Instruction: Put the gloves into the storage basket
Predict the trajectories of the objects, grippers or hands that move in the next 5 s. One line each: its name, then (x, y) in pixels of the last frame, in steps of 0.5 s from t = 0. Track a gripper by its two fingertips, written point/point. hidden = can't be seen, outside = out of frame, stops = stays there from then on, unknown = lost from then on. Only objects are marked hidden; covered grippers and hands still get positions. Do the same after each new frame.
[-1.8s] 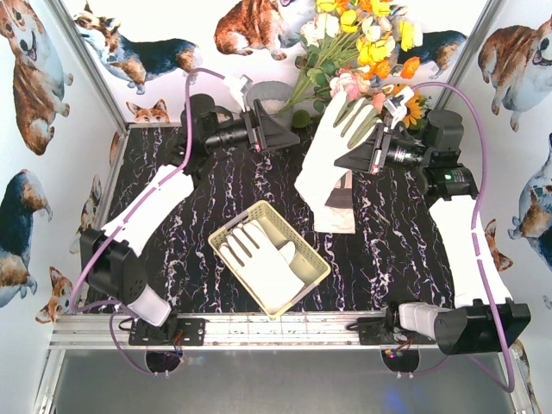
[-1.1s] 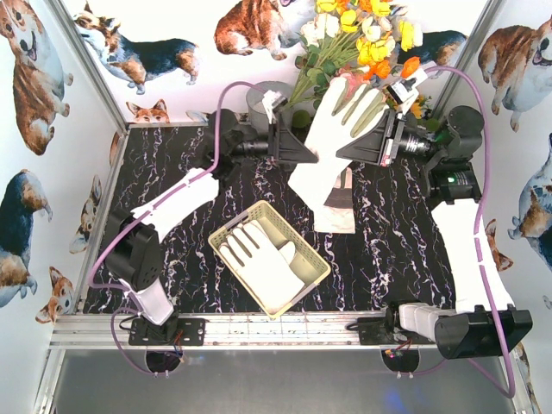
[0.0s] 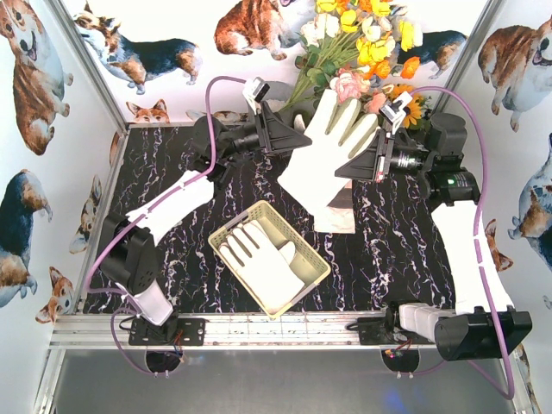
white work glove: (326, 151) (326, 158) (327, 166) (335, 180) (340, 193) (334, 194) (333, 193) (333, 195) (332, 196) (331, 198) (329, 199)
robot's left gripper: (316, 145)/(312, 141) (305, 142)/(303, 140) (302, 155)/(302, 155) (319, 171)/(319, 171) (323, 189)/(323, 189) (320, 186)/(320, 186) (316, 189)/(316, 189) (316, 191)/(316, 191) (316, 191)/(316, 191) (315, 197)/(315, 197) (312, 197)/(312, 197)
robot's right gripper: (335, 172)/(335, 172) (336, 175)/(336, 175) (337, 178)/(337, 178) (355, 186)/(355, 186) (357, 195)/(357, 195) (353, 190)/(353, 190) (348, 192)/(348, 192) (348, 194)/(348, 194) (347, 195)/(347, 195) (347, 201)/(347, 201) (347, 195)/(359, 198)

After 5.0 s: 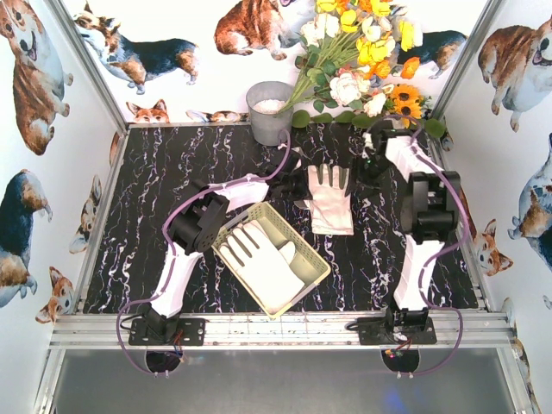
white work glove: (329, 199) (328, 199) (328, 199) (329, 200) (329, 201) (330, 203) (344, 217) (354, 227) (355, 228) stops
white glove with grey palm: (330, 201) (329, 201) (329, 201) (329, 201) (329, 202) (330, 203) (344, 218) (354, 228) stops
robot's left gripper: (312, 197)/(312, 197) (306, 195)/(316, 194) (296, 181)/(305, 180) (308, 197)/(313, 196) (309, 199)/(312, 198) (310, 200)/(313, 200) (319, 208)/(329, 207) (309, 208)/(325, 206) (323, 218)/(339, 213) (326, 225)/(342, 220) (334, 228)/(345, 225)
robot's right gripper: (347, 195)/(359, 198) (345, 196)/(356, 202) (343, 195)/(354, 201) (341, 198)/(350, 205) (339, 198)/(346, 205) (336, 203)/(341, 208) (349, 218)/(349, 219) (368, 232)/(368, 232) (366, 232)/(367, 232) stops

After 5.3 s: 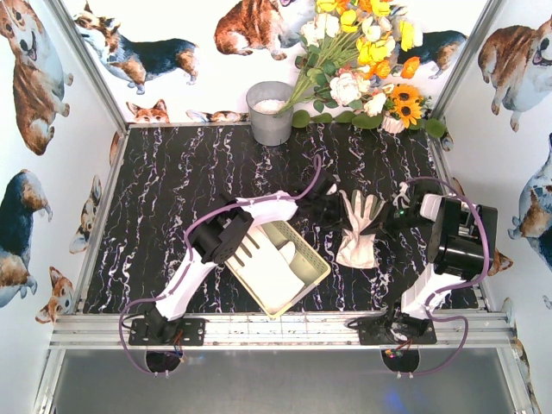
white work glove: (358, 230) (361, 226) (362, 212) (343, 207) (318, 216) (300, 228) (318, 216) (363, 216) (398, 217) (393, 220) (361, 214)
white glove with grey palm: (358, 231) (361, 228) (363, 213) (344, 208) (319, 217) (301, 229) (319, 217) (362, 217) (397, 218) (391, 220) (359, 215)
robot's left gripper: (348, 231)/(352, 230) (351, 229)/(352, 229) (352, 212)/(353, 212) (329, 213)/(329, 213) (300, 219)/(300, 219) (283, 235)/(283, 235) (304, 220)/(305, 219) (316, 198)/(333, 198) (290, 187)/(308, 187) (258, 193)/(276, 191) (246, 198)/(264, 196)
robot's right gripper: (362, 233)/(362, 234) (364, 227)/(364, 227) (368, 212)/(368, 213) (348, 211)/(349, 211) (324, 217)/(324, 217) (305, 230)/(306, 230) (322, 215)/(322, 216) (367, 210)/(368, 211) (406, 210)/(407, 211) (387, 212)/(388, 212) (343, 217)/(344, 217)

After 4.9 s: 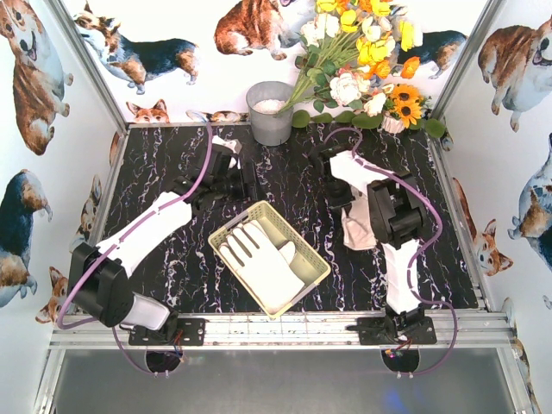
white work glove: (363, 215) (352, 211) (345, 209) (345, 209) (345, 209) (345, 209) (344, 206) (343, 200) (341, 202) (337, 204) (335, 204)
white glove with grey palm: (361, 216) (350, 212) (343, 210) (343, 210) (343, 210) (343, 210) (343, 209) (342, 207) (341, 207) (337, 207) (335, 207)
robot's left gripper: (247, 198)/(265, 196) (258, 189)/(277, 187) (299, 190)/(315, 188) (317, 198)/(326, 196) (322, 203)/(327, 201) (328, 199)/(332, 197) (329, 201)/(329, 201) (328, 194)/(328, 194) (326, 200)/(326, 200) (323, 201)/(330, 198) (310, 190)/(322, 186)
robot's right gripper: (347, 216)/(348, 216) (321, 204)/(339, 202) (350, 202)/(367, 210) (357, 206)/(368, 212) (358, 203)/(367, 208) (357, 203)/(363, 207) (359, 204)/(359, 204) (358, 197)/(358, 197) (357, 199)/(357, 199) (357, 199)/(366, 205) (374, 191)/(391, 203)

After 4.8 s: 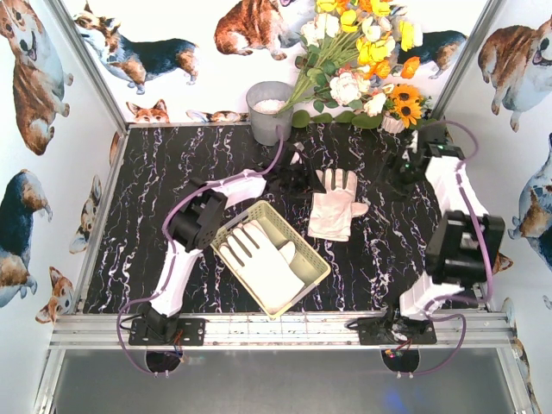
white work glove: (335, 204) (335, 204) (335, 204) (334, 204) (334, 204) (336, 204) (340, 207) (342, 197) (310, 209) (284, 238) (275, 252)
white glove with grey palm: (335, 207) (335, 207) (335, 207) (335, 207) (334, 207) (336, 207) (340, 209) (342, 199) (311, 211) (285, 239) (276, 254)
robot's left gripper: (315, 196)/(326, 192) (306, 190)/(321, 185) (310, 198)/(318, 196) (315, 199)/(319, 198) (316, 200)/(319, 199) (316, 203)/(323, 200) (326, 208)/(326, 208) (329, 197)/(329, 197) (297, 207)/(297, 207) (268, 239)/(268, 239) (255, 264)/(255, 264)
robot's right gripper: (369, 188)/(383, 198) (370, 197)/(387, 212) (363, 199)/(376, 215) (352, 196)/(361, 213) (342, 205)/(344, 209) (346, 203)/(346, 204) (347, 207)/(348, 208) (352, 199)/(353, 199) (325, 205)/(325, 206) (291, 232)/(292, 232) (277, 248)/(278, 248)

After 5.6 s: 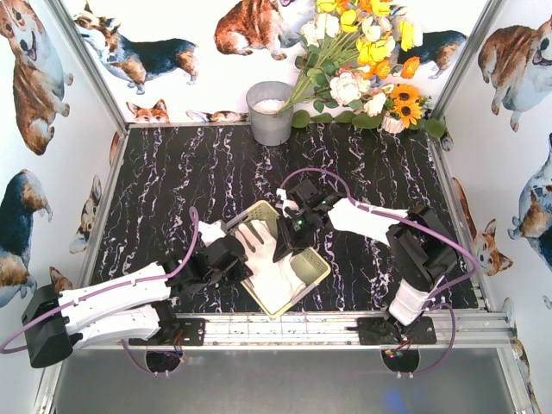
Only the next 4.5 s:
robot's left gripper: (252, 274)/(252, 273) (244, 258)/(256, 254) (247, 255)/(252, 254) (241, 263)/(246, 262) (242, 262)/(247, 262) (242, 264)/(247, 263) (243, 264)/(248, 263) (243, 242)/(261, 241) (182, 172)/(210, 161) (155, 217)/(184, 210)
robot's right gripper: (275, 260)/(276, 260) (275, 261)/(275, 261) (270, 259)/(275, 259) (271, 241)/(280, 237) (276, 251)/(281, 250) (282, 236)/(292, 233) (276, 249)/(279, 249) (273, 246)/(284, 243) (327, 174)/(349, 178) (360, 217)/(386, 220)

